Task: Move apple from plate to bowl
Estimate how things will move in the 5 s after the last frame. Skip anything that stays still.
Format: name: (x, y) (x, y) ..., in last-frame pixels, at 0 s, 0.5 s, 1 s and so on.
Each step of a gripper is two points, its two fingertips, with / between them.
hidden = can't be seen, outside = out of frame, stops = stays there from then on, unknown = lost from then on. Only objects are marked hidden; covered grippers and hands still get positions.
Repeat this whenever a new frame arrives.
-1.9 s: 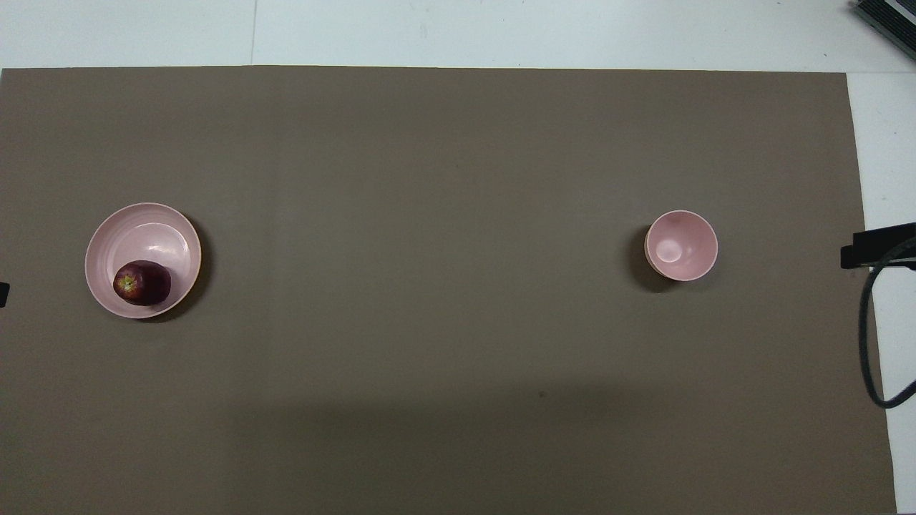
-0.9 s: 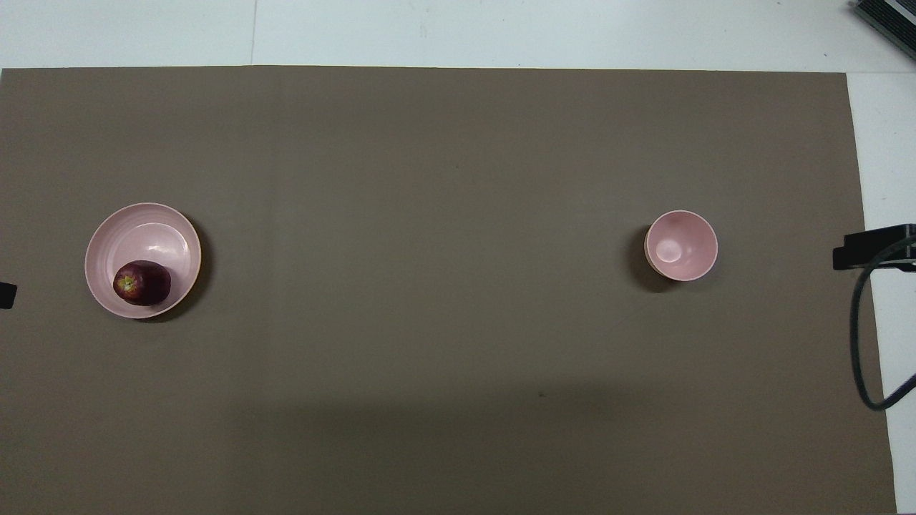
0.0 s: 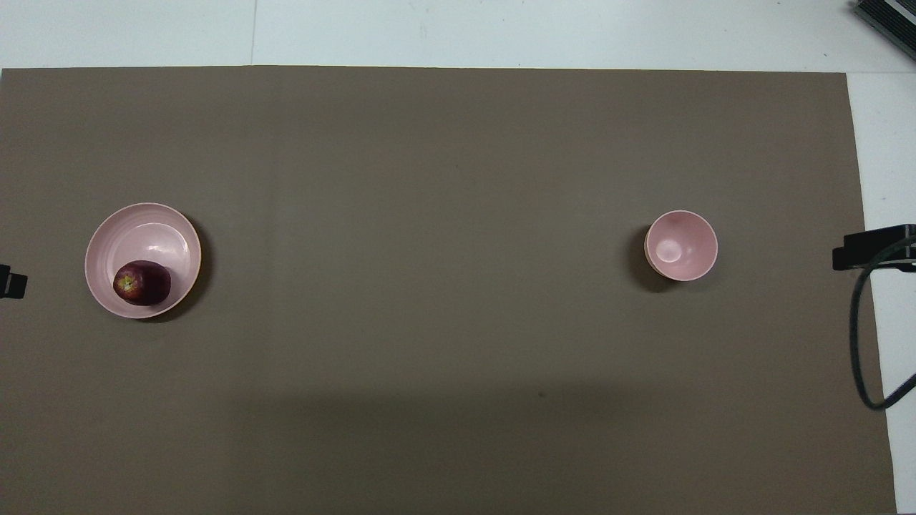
dark red apple: (142, 283) (142, 283) (142, 283) (142, 283) (142, 283) (142, 283) (144, 279) (177, 266) (300, 266) (360, 266) (448, 258)
robot's left gripper: (10, 284)/outside (38, 274)/outside (61, 267)/outside (110, 260)/(48, 253) (144, 272)/(88, 265) (152, 274)/(110, 269) (152, 268)/(114, 262) (190, 257)/(150, 252) (321, 254)/(285, 258) (419, 253)/(384, 261) (494, 241)/(458, 251)
robot's right gripper: outside/(841, 259) outside/(840, 260) outside/(840, 260) outside/(840, 260) outside/(841, 264) (909, 281)/(823, 274) (871, 273)/(791, 267) (817, 286)/(750, 256) (748, 299)/(698, 244) (667, 266)/(648, 188) (589, 247)/(581, 169)

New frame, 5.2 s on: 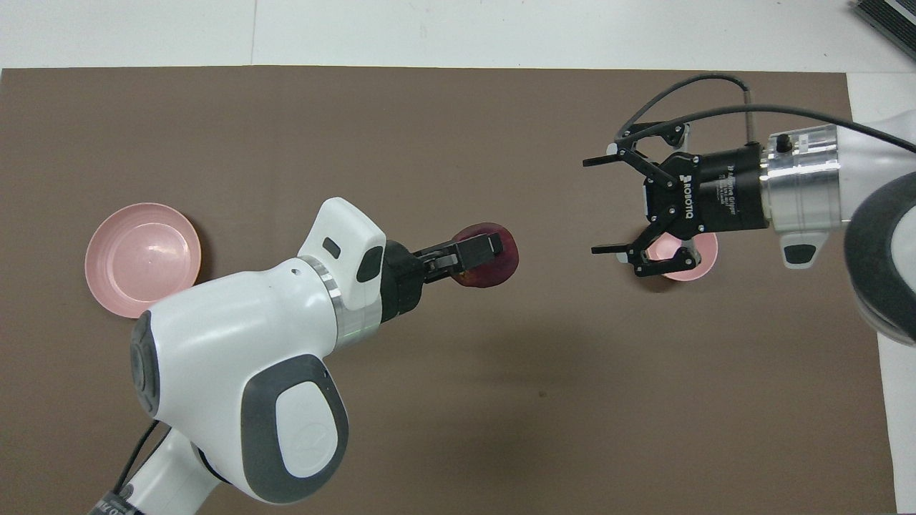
dark red apple: (484, 255) (493, 240) (505, 248) (511, 250) (511, 250) (511, 251) (512, 252) (518, 253) (554, 261) (621, 273) (677, 272)
robot's left gripper: (496, 234)/(460, 245) (501, 226)/(464, 237) (515, 234)/(478, 244) (522, 237)/(484, 246) (522, 237)/(484, 246) (523, 237)/(483, 247) (525, 236)/(477, 249) (512, 229)/(461, 247) (455, 201)/(410, 226) (381, 209)/(329, 224) (296, 214)/(233, 217)
robot's right gripper: (569, 258)/(558, 183) (529, 283)/(512, 210) (513, 287)/(495, 214) (507, 281)/(493, 221) (507, 281)/(493, 221) (507, 281)/(493, 221) (507, 282)/(492, 222) (511, 282)/(496, 222) (572, 291)/(549, 237) (658, 290)/(621, 256) (713, 258)/(669, 242)

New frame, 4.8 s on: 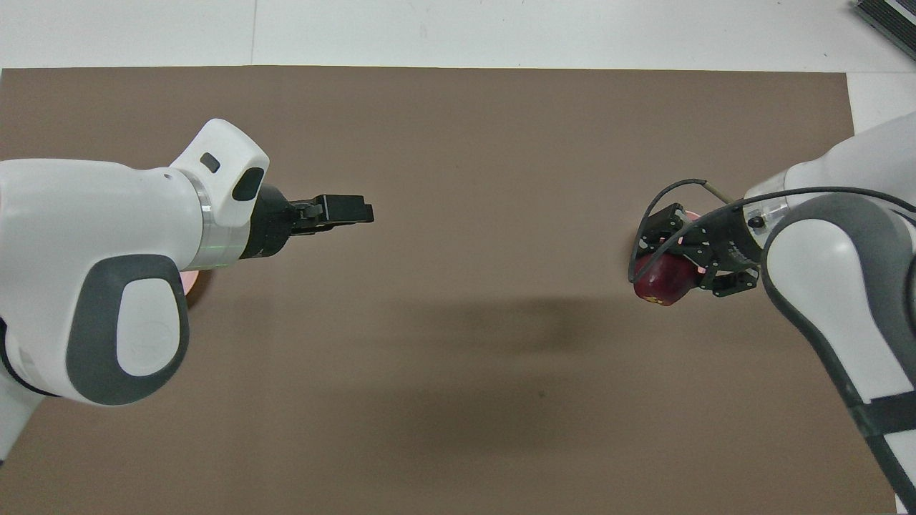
dark red apple: (664, 278) (693, 266) (692, 248) (687, 243) (677, 249) (674, 250) stops
robot's left gripper: (331, 216)/(273, 222) (251, 206)/(182, 208) (157, 232)/(77, 226) (117, 241)/(33, 233) (96, 243)/(10, 236) (72, 251)/outside (68, 255)/outside stops
robot's right gripper: (700, 270)/(658, 248) (717, 248)/(674, 234) (707, 240)/(667, 227) (699, 244)/(659, 232) (695, 246)/(656, 234) (691, 248)/(652, 236) (690, 249)/(652, 237) (696, 249)/(649, 235) (719, 236)/(668, 222) (802, 236)/(736, 222) (879, 262)/(799, 248)

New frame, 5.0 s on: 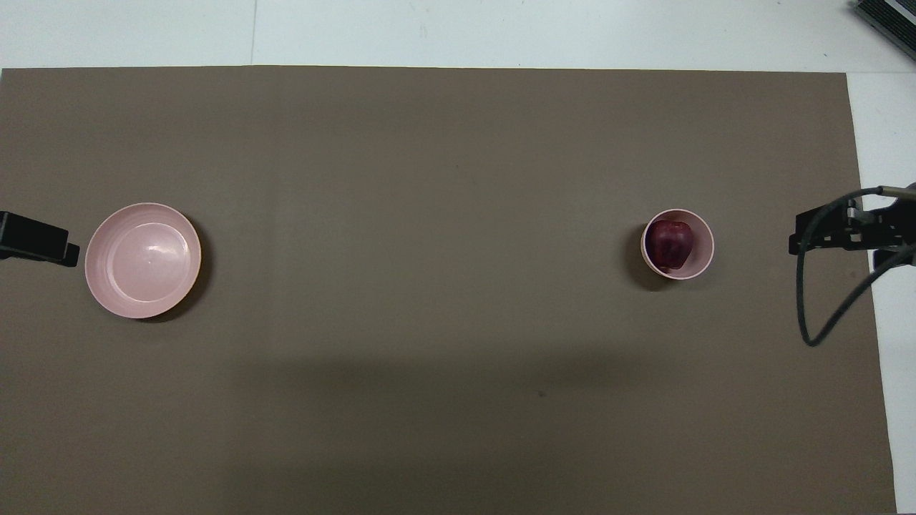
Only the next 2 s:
robot's right gripper: (878, 262)/(798, 248) outside/(842, 280) outside/(843, 280) outside/(853, 274) outside/(860, 275)

